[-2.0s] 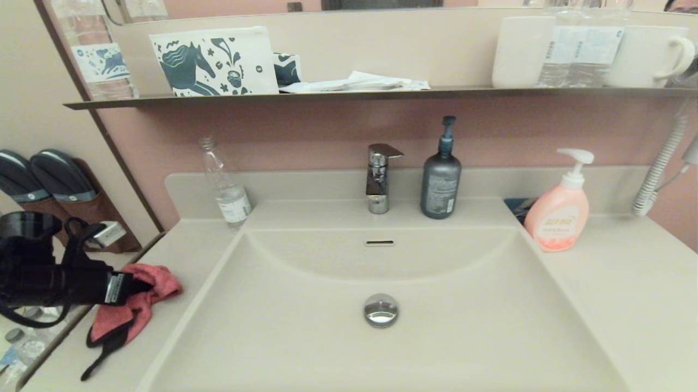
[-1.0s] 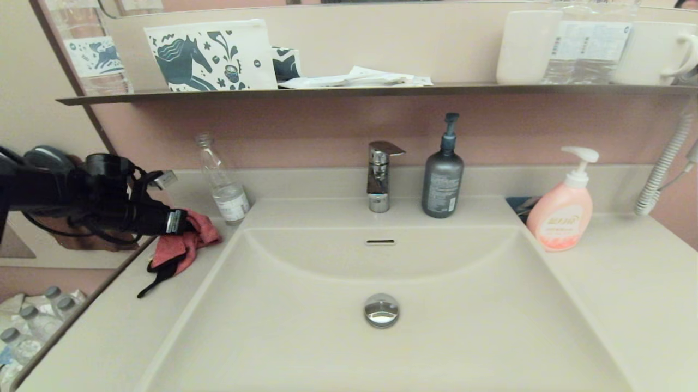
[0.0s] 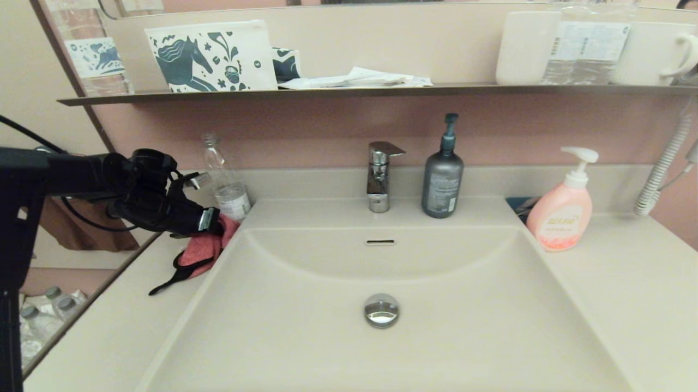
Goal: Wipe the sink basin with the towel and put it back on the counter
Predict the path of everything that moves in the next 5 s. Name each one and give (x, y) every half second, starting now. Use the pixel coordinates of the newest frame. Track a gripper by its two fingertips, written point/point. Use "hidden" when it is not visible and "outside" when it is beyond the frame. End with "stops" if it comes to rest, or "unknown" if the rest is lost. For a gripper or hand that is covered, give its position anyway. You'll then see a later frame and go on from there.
pink towel with black trim: (204, 248) (196, 256) (178, 277) (158, 303) (134, 323) (135, 319) (157, 281) (183, 261) (197, 254) (178, 273) (158, 293)
robot's left gripper: (231, 236)/(233, 236) (217, 258)/(220, 257) (203, 283)/(206, 283) (178, 316)/(181, 316) (148, 337)/(152, 336) (158, 319)/(162, 318) (181, 265)/(184, 265) (216, 247)/(219, 247) (226, 240)/(228, 240) (196, 259)/(199, 259) (180, 293)/(183, 293)

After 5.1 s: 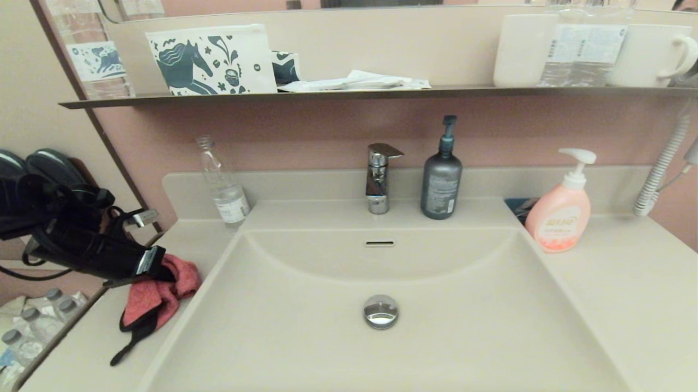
pink towel with black trim: (156, 295) (144, 314) (154, 274) (172, 260) (191, 251) (208, 243) stops
robot's left gripper: (178, 297)/(181, 296) (162, 307)/(166, 306) (167, 264)/(171, 264) (182, 214)/(186, 214) (198, 209)/(207, 209) (189, 214)/(218, 214) (182, 234)/(202, 233) (194, 250)/(194, 249) (195, 290)/(196, 290) (30, 313)/(31, 313) outside

